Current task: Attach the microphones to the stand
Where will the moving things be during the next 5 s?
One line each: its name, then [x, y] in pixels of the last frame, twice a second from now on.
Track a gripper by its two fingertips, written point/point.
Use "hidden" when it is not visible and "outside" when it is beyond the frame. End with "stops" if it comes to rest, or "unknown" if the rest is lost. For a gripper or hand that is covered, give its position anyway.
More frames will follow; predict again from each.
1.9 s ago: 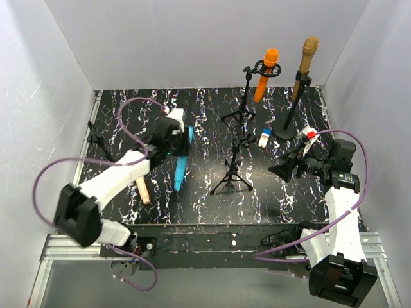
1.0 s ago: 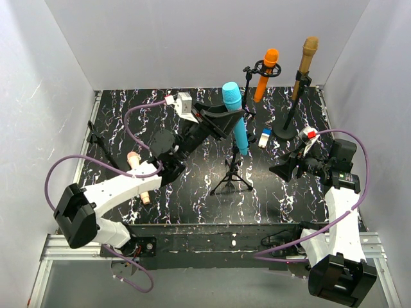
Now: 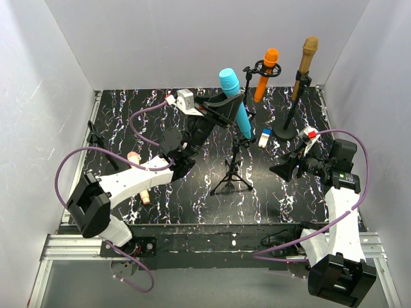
blue microphone: [236, 103] [237, 106] [240, 111] [237, 107] [241, 106] [249, 103] [250, 102] [249, 100] [248, 99] [251, 102] [251, 103]
black tripod microphone stand: [234, 166] [235, 166] [242, 161] [247, 160] [247, 160] [247, 160] [247, 160] [247, 160] [247, 158] stops
left gripper: [245, 95]/[229, 93] [243, 101]/[228, 99] [243, 113]/[230, 109] [242, 110]/[229, 105] [247, 110]/[234, 104] [254, 108]/[242, 101] [256, 106]/[244, 101] [255, 104]/[243, 99] [254, 101]/[242, 98] [256, 104]/[245, 100] [256, 105]/[245, 101]
right gripper: [269, 169]/[279, 158] [269, 169]/[279, 158] [269, 169]/[279, 158] [269, 169]/[279, 158] [269, 169]/[279, 158] [269, 169]/[279, 158] [265, 165]/[275, 153] [258, 159]/[268, 144] [251, 153]/[260, 135] [245, 151]/[253, 137] [246, 147]/[253, 140]

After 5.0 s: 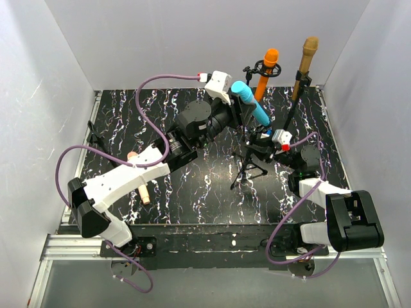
blue microphone: [251, 103] [252, 101] [256, 98] [259, 98] [261, 99] [262, 98] [268, 99] [274, 101] [277, 101] [286, 103] [285, 102]
left gripper: [256, 105]/[245, 101] [258, 103]/[246, 99] [262, 100]/[249, 96] [265, 100]/[253, 97] [268, 101]/[255, 97] [268, 98]/[255, 95] [273, 101]/[261, 96] [278, 104]/[267, 99] [280, 106]/[270, 99] [275, 121]/[267, 112] [271, 135]/[262, 126]

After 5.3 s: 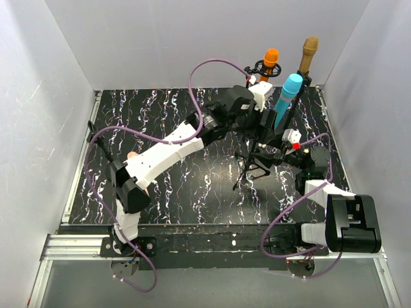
blue microphone: [285, 101] [285, 102] [285, 102] [285, 102] [285, 102] [286, 102] [285, 101] [271, 91] [254, 74] [250, 68] [249, 67]
black tripod microphone stand: [252, 158] [252, 158] [252, 158] [252, 158] [252, 158] [252, 158] [252, 158] [243, 148] [231, 133] [227, 126] [227, 126]
left gripper: [271, 140]/[260, 130] [251, 159]/[254, 134] [240, 169]/[235, 156] [248, 163]/[242, 150] [257, 157]/[249, 145] [258, 151]/[253, 143] [257, 148]/[254, 143] [247, 138]/[244, 133] [234, 122]/[231, 117] [230, 116]/[227, 110] [229, 124]/[224, 114]
right gripper: [251, 155]/[259, 141] [261, 160]/[268, 145] [268, 151]/[276, 136] [271, 157]/[280, 144] [274, 164]/[284, 152] [275, 166]/[285, 154] stops

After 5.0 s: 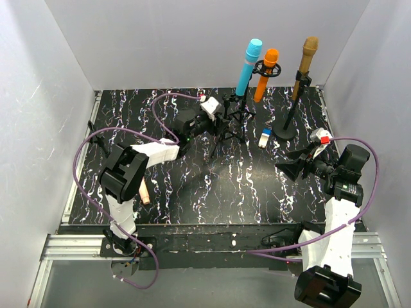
pale pink microphone: [139, 177] [139, 177] [139, 177] [139, 177] [139, 177] [140, 177] [144, 176] [148, 175] [155, 174] [150, 174] [148, 175]
black round-base microphone stand: [107, 155] [107, 155] [107, 155] [107, 155] [107, 155] [107, 154] [115, 150] [123, 146] stops
left gripper: [229, 124]/[224, 114] [201, 140]/[201, 128] [174, 156]/[177, 141] [159, 163]/[152, 140] [132, 137]/[97, 155] [107, 141]/[92, 149] [114, 139]/[102, 143] [121, 137]/[112, 139] stops

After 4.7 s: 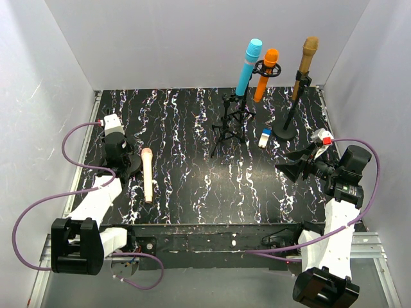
pale pink microphone: [148, 175] [148, 175] [148, 175] [148, 175] [148, 175] [148, 175] [148, 175] [148, 175] [148, 175] [150, 173] [153, 155]
black round-base microphone stand: [123, 146] [122, 144] [146, 146] [198, 158] [206, 166] [204, 165] stops
left gripper: [121, 136]/[112, 138] [120, 135]/[111, 137] [145, 138]/[137, 137] [202, 151]/[195, 143] [214, 164]/[210, 155] [208, 162]/[201, 150] [195, 157]/[178, 143] [170, 160]/[157, 141] [156, 166]/[153, 148] [157, 163]/[145, 159] [158, 147]/[145, 146]

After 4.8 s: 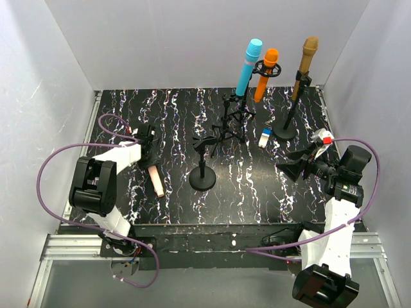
pale pink microphone: [152, 170] [154, 126] [223, 108] [252, 107] [265, 113] [263, 110] [262, 113] [249, 120] [239, 127] [229, 126] [223, 125]
left gripper: [156, 160]/[144, 162] [163, 121]/[147, 114] [233, 107]/[217, 98] [263, 106]/[246, 98] [276, 111]/[258, 104] [276, 107]/[257, 102] [265, 129]/[245, 109] [207, 148]/[190, 121] [192, 154]/[178, 130] [196, 154]/[188, 130] [200, 152]/[194, 130]
right gripper: [276, 166]/[285, 155] [283, 157]/[293, 142] [267, 173]/[271, 154] [263, 164]/[266, 142] [258, 143]/[270, 121] [253, 143]/[268, 128] [253, 145]/[268, 130] [250, 147]/[261, 130] [246, 151]/[255, 134] [239, 153]/[247, 135] [232, 151]/[241, 134]

